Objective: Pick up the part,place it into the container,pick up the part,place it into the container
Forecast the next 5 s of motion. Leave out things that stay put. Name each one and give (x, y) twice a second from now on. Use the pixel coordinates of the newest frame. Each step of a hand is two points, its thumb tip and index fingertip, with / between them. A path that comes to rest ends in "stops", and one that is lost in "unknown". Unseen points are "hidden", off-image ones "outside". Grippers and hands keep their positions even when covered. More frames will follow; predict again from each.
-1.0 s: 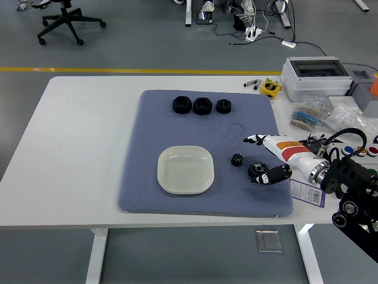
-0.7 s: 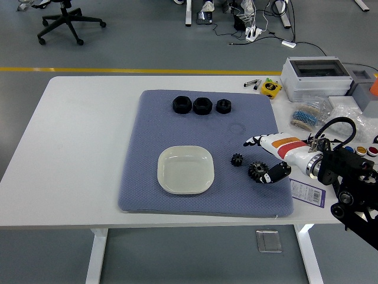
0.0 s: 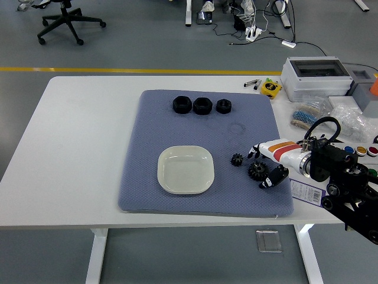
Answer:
large black gear: (258, 171) (258, 171) (255, 164) (230, 153) (196, 163) (196, 173) stops
five-fingered robot hand: (260, 186)/(248, 157) (259, 182)/(252, 163) (256, 176)/(249, 158) (233, 166)/(224, 145) (196, 176)/(187, 151) (195, 182)/(181, 140) (217, 166)/(211, 132) (229, 169)/(222, 145) (237, 167)/(234, 159) stops

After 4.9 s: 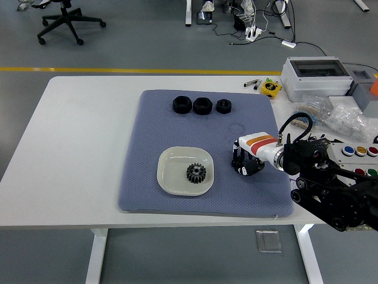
small black gear: (237, 164) (229, 157) (201, 162) (196, 168) stops
five-fingered robot hand: (237, 170)/(234, 161) (229, 164)/(226, 154) (204, 169)/(199, 158) (198, 176)/(192, 163) (198, 176)/(192, 160) (198, 172)/(192, 154) (196, 175)/(188, 156) (175, 140)/(177, 118) (217, 104)/(214, 88) (273, 97)/(255, 89) (306, 92)/(279, 90)

